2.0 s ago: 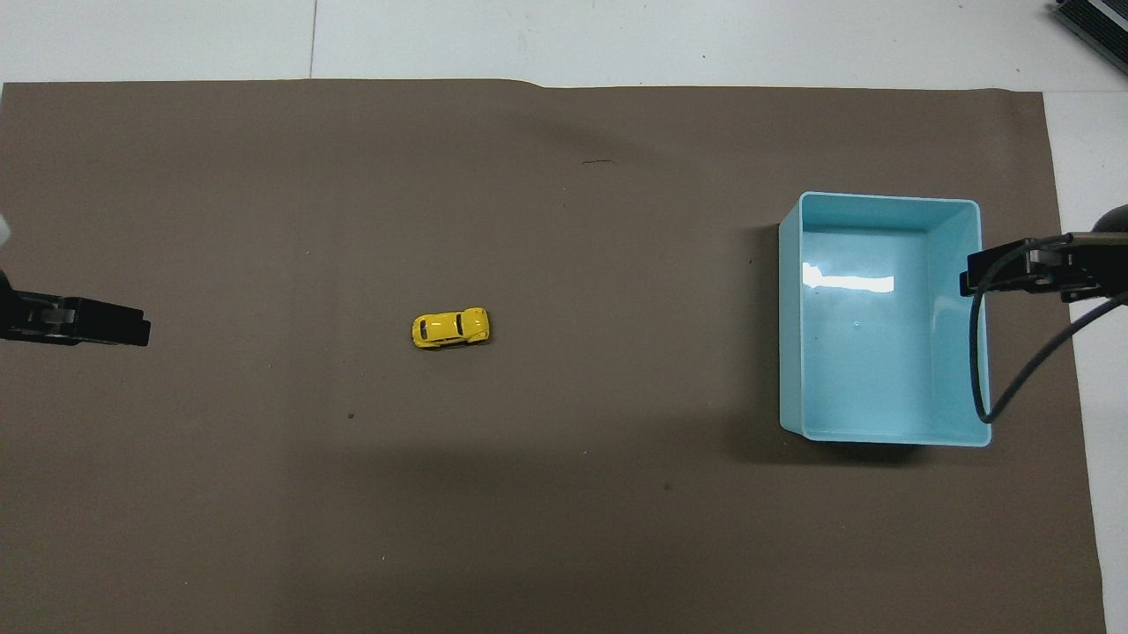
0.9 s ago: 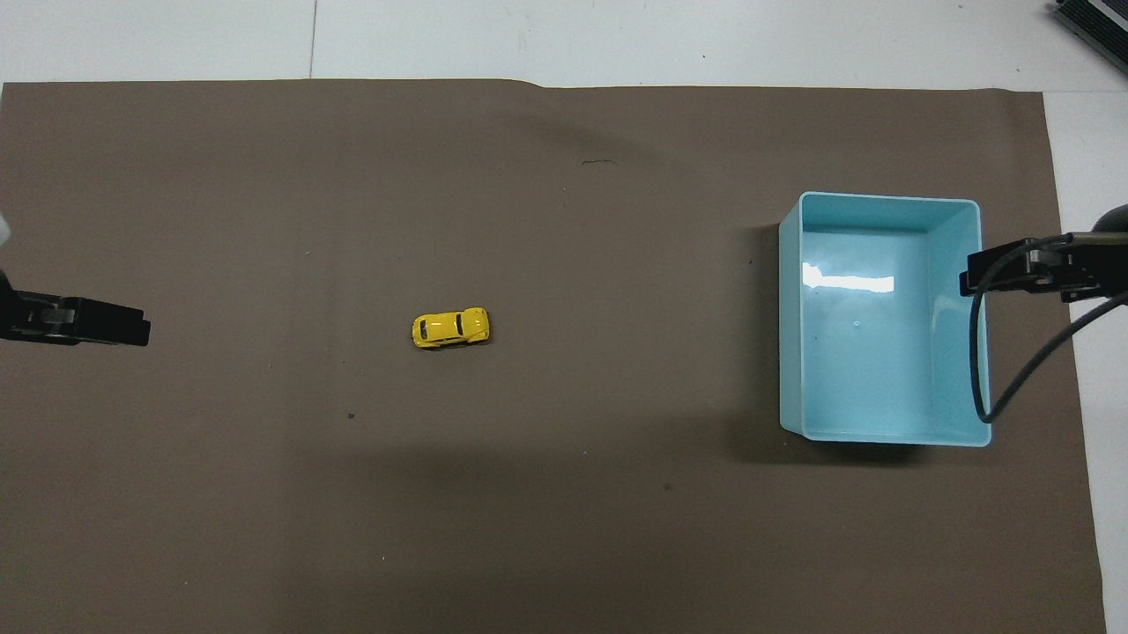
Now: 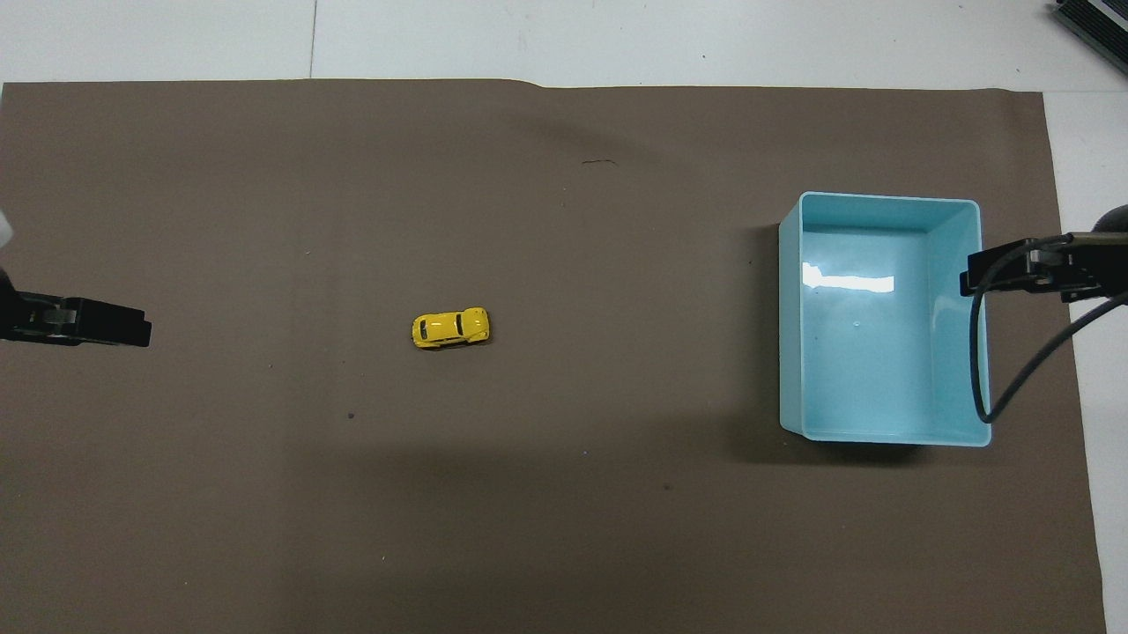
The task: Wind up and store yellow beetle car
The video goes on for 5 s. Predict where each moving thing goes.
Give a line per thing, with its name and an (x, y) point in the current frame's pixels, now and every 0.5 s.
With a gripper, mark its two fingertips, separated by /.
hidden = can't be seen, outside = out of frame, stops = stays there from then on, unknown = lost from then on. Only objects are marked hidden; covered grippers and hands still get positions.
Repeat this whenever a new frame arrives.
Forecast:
robot's left gripper: (139, 332)/(36, 328) (158, 323)/(60, 321) (171, 308)/(75, 308) (204, 283)/(116, 301) (226, 272)/(152, 316) (254, 270)/(207, 335) (322, 251)/(319, 321) (363, 254)/(387, 315) (424, 274)/(451, 331) (428, 293)/(452, 350) (435, 292)/(455, 344)

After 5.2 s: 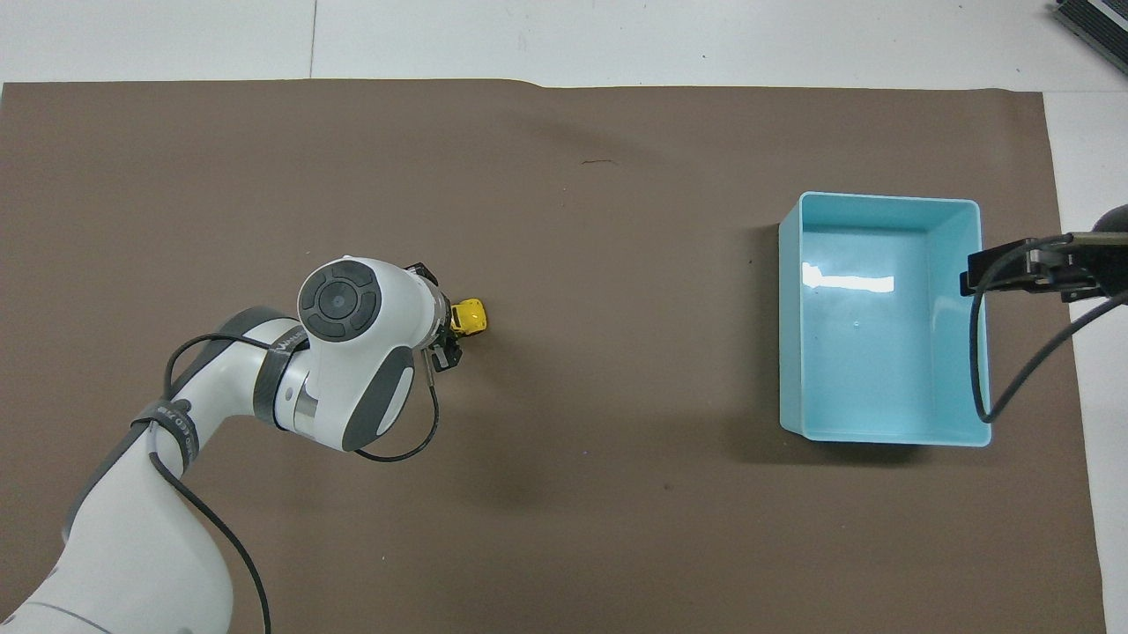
yellow beetle toy car: (449, 321) (424, 320) (394, 319) (359, 319) (449, 313) (619, 299) (733, 286) stops
robot's left gripper: (441, 301)/(453, 334) (442, 302)/(446, 330) (393, 302)/(397, 330) (350, 302)/(354, 331) (336, 278)/(344, 337) (329, 261)/(338, 322) (320, 245)/(331, 307) (309, 226)/(321, 290) (283, 218)/(284, 287) (244, 200)/(228, 272) (231, 191)/(186, 251)
robot's right gripper: (1064, 288)/(968, 284) (1064, 288)/(968, 284) (1064, 288)/(968, 284) (1064, 288)/(968, 284) (1064, 288)/(968, 284) (1064, 288)/(968, 284) (1064, 288)/(968, 284) (1060, 295)/(965, 293) (1045, 298)/(951, 298) (988, 275)/(902, 271) (910, 273)/(832, 254)

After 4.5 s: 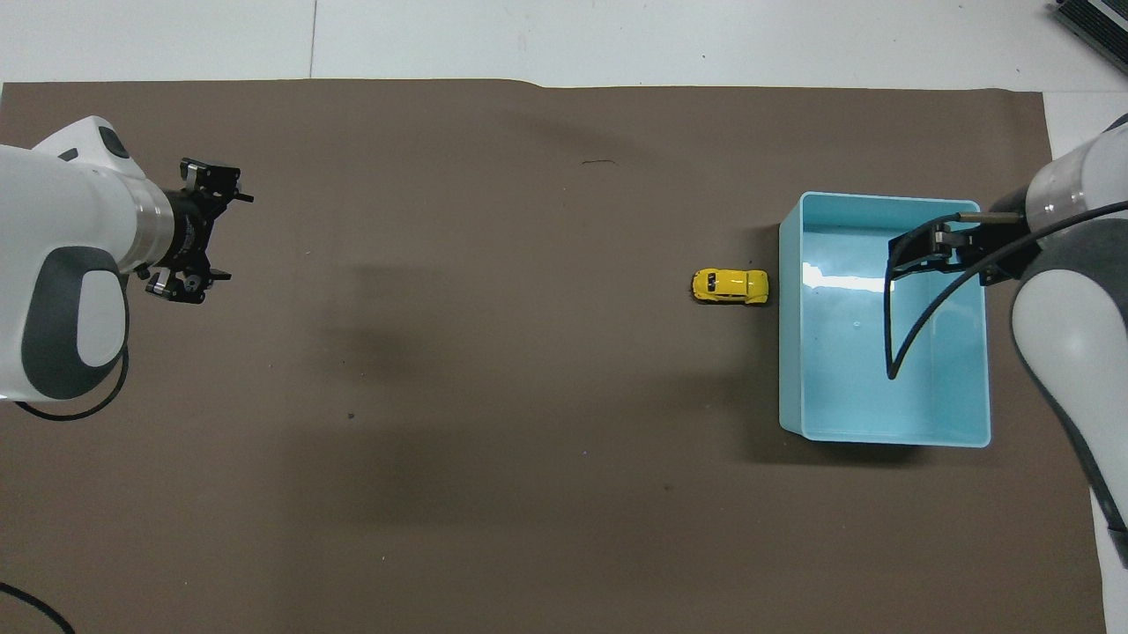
robot's left gripper: (242, 198)/(224, 270) (232, 192)/(185, 251) (235, 216)/(165, 250) (216, 255)/(133, 270) (178, 271)/(84, 277) (146, 292)/(44, 295) (143, 274)/(41, 268) (139, 282)/(38, 276) (135, 288)/(34, 283) stops
robot's right gripper: (982, 274)/(896, 270) (904, 274)/(827, 254) (831, 294)/(774, 249) (775, 302)/(736, 246) (755, 305)/(737, 242) (739, 305)/(729, 244) (737, 310)/(728, 250) (738, 310)/(734, 259) (704, 306)/(699, 275) (708, 298)/(702, 266) (721, 304)/(711, 269)

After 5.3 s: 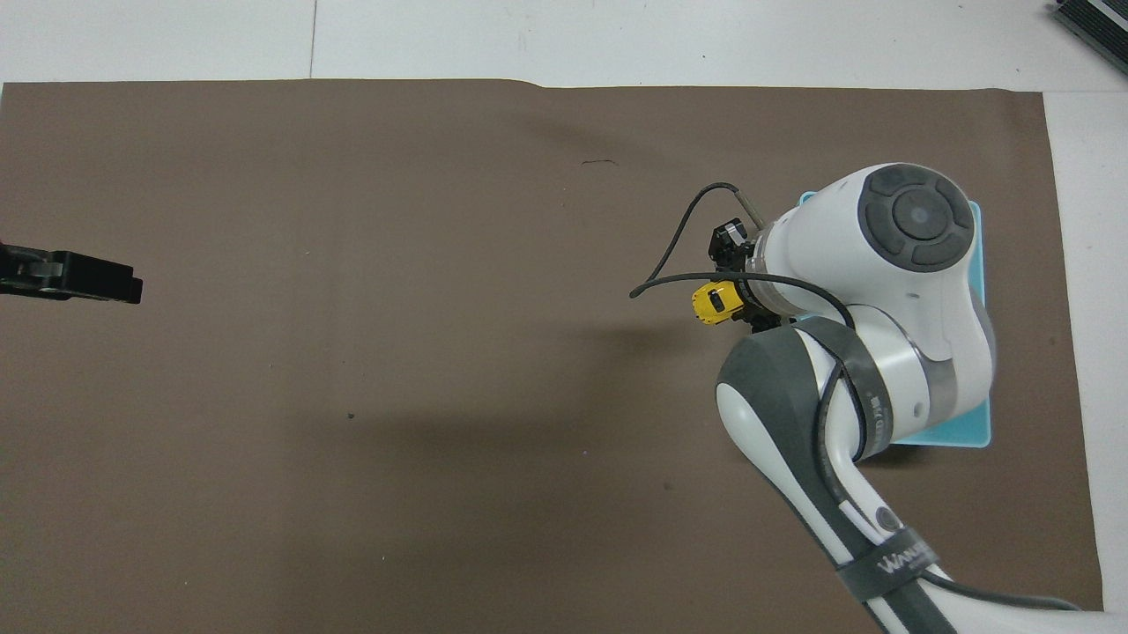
yellow beetle toy car: (733, 294) (779, 308) (860, 307) (887, 317) (872, 336) (859, 356) stops
robot's right gripper: (738, 311)/(720, 279) (785, 323)/(755, 300) (878, 315)/(842, 302) (902, 323)/(867, 319) (889, 343)/(856, 341) (873, 364)/(842, 364) (894, 352)/(835, 351) (937, 309)/(869, 309) (996, 280)/(918, 280) (1042, 289)/(953, 285) (1082, 294)/(985, 289)

